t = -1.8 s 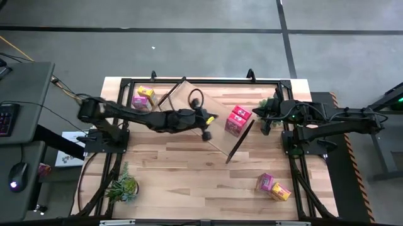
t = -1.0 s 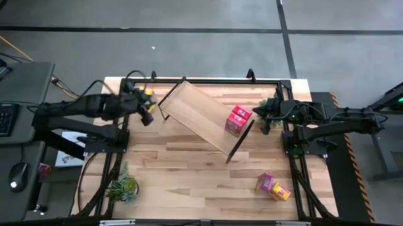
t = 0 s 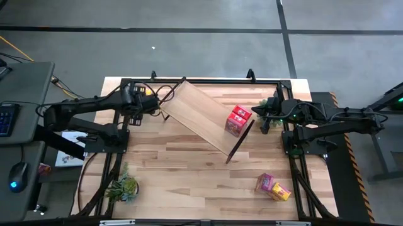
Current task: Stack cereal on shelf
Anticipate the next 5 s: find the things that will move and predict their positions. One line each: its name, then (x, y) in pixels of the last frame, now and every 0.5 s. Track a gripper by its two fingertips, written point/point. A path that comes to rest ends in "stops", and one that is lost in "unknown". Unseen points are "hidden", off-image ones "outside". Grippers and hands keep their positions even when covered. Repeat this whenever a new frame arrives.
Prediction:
purple cereal box: (142, 104) (142, 104) (142, 104) (142, 104) (141, 103) (155, 103) (179, 106) (202, 108) (212, 109) stops
robot's left gripper: (141, 98)/(139, 109) (139, 94)/(138, 105) (139, 96)/(139, 107) (140, 99)/(140, 108) (139, 99)/(139, 106) (133, 96)/(134, 102) (152, 86)/(154, 92) (198, 103)/(196, 109) (212, 104)/(210, 110) (215, 102)/(212, 109) (217, 100)/(213, 110)

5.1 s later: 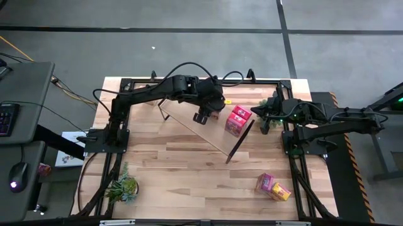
purple cereal box: (213, 109) (212, 108) (212, 107) (212, 107) (213, 107) (215, 107) (218, 109) (220, 109) (222, 110) stops
robot's left gripper: (217, 99)/(214, 108) (213, 90)/(210, 100) (193, 86)/(194, 92) (197, 103)/(197, 103) (204, 108)/(204, 108) (206, 103)/(206, 103) (210, 101)/(210, 101) (217, 101)/(217, 101) (201, 98)/(201, 98) (212, 124)/(212, 124) (224, 122)/(224, 122)

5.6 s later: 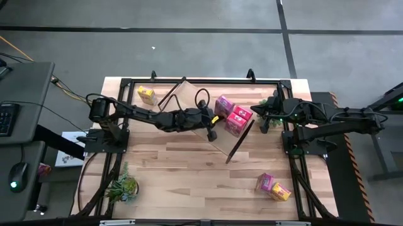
robot's left gripper: (223, 118)/(223, 118) (210, 119)/(210, 119) (159, 94)/(160, 96) (144, 79)/(146, 92) (146, 85)/(143, 97) (149, 82)/(145, 94) (147, 81)/(143, 93) (144, 86)/(140, 98) (145, 84)/(141, 96) (145, 87)/(141, 99) (143, 88)/(141, 95)

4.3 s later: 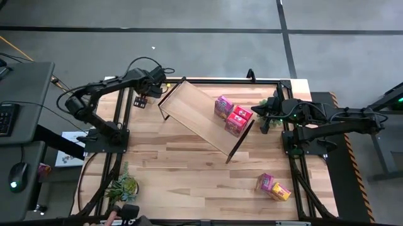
yellow cereal box: (147, 95) (147, 95) hidden hidden hidden hidden hidden hidden hidden hidden (208, 100)
robot's left gripper: (146, 87)/(142, 98) (144, 88)/(141, 98) (143, 83)/(142, 88) (155, 54)/(155, 60) (187, 89)/(185, 95) (193, 94)/(191, 99) (197, 97)/(194, 102) (198, 94)/(194, 103) (199, 91)/(193, 101) (200, 87)/(195, 97) (202, 82)/(198, 94)

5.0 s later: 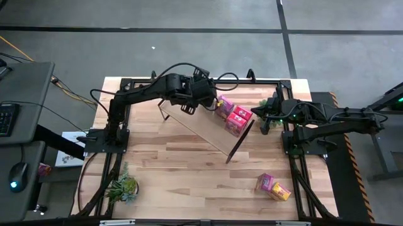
robot's left gripper: (202, 82)/(198, 94) (193, 90)/(193, 94) (203, 121)/(203, 121) (207, 109)/(207, 109) (207, 110)/(207, 110) (200, 106)/(200, 106) (203, 104)/(203, 104) (206, 106)/(206, 106) (208, 105)/(208, 105) (209, 108)/(209, 108) (196, 94)/(196, 94)

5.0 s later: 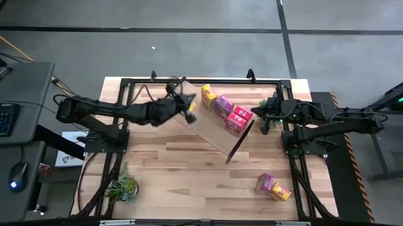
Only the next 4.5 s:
robot's left gripper: (196, 94)/(196, 94) (200, 80)/(200, 80) (203, 90)/(203, 90) (203, 91)/(203, 91) (201, 93)/(201, 93) (199, 95)/(199, 95) (187, 88)/(187, 88) (177, 106)/(177, 106) (177, 117)/(177, 117) (182, 125)/(182, 125)
robot's right gripper: (251, 109)/(251, 109) (251, 109)/(251, 109) (251, 110)/(251, 110) (251, 110)/(251, 110) (251, 110)/(251, 110) (251, 110)/(251, 110) (251, 109)/(251, 109) (248, 108)/(250, 103) (255, 136)/(255, 127) (273, 171)/(281, 162)

